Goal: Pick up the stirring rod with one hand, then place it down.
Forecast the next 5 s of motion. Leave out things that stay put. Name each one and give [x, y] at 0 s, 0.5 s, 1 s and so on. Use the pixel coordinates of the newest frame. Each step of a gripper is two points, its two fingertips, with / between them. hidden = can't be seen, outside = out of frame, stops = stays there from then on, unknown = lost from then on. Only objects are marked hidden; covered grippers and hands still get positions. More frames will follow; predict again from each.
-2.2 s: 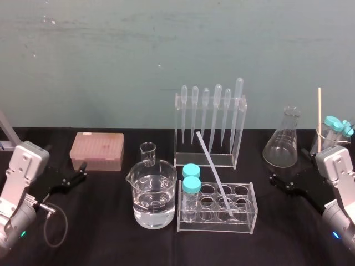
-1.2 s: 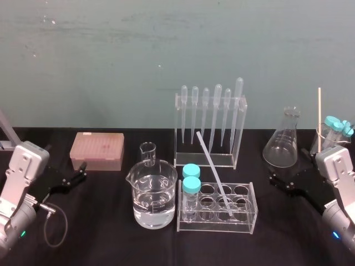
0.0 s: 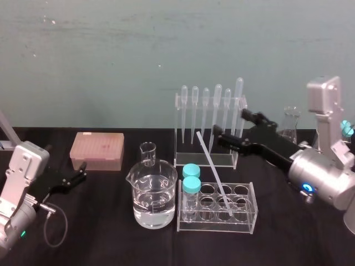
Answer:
translucent white stirring rod: [215, 173] [215, 173] [215, 173] [215, 173] [215, 173] [215, 168] [221, 150] [238, 113] [258, 59] [264, 53] [263, 55]
robot's right gripper: [212, 127]/[238, 112] [190, 143]/[215, 127] [185, 150]/[209, 135] [185, 151]/[208, 136] [190, 147]/[203, 139] [197, 144]/[200, 143] [204, 114]/[207, 113] [234, 76]/[236, 74] [260, 20]/[263, 18] [266, 14]/[269, 13] [264, 15]/[267, 14]

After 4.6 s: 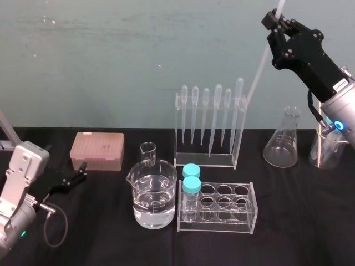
translucent white stirring rod: [265, 53] [262, 55] [261, 57] [260, 59] [260, 59] [256, 67] [244, 104] [233, 136] [229, 146] [228, 156] [227, 161]
robot's right gripper: [266, 14]/[269, 13] [263, 16]/[266, 15] [262, 18]/[265, 17] [260, 20]/[263, 19] [261, 20]/[264, 19] [257, 32]/[259, 30] [240, 85]/[242, 83] [227, 107]/[229, 105] [222, 118]/[224, 116] [220, 126]/[221, 125] [221, 135]/[222, 133]

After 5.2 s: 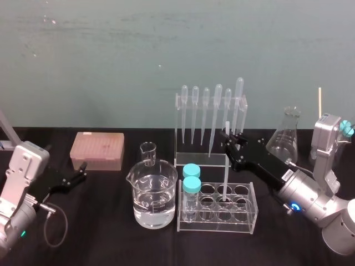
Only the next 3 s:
translucent white stirring rod: [226, 161] [225, 163] [221, 168] [217, 172] [215, 174] stops
robot's right gripper: [219, 132]/[221, 131] [218, 135]/[219, 133] [216, 142]/[218, 141] [213, 142]/[219, 138] [207, 145]/[223, 133] [262, 142]/[292, 134] [269, 175]/[299, 170]

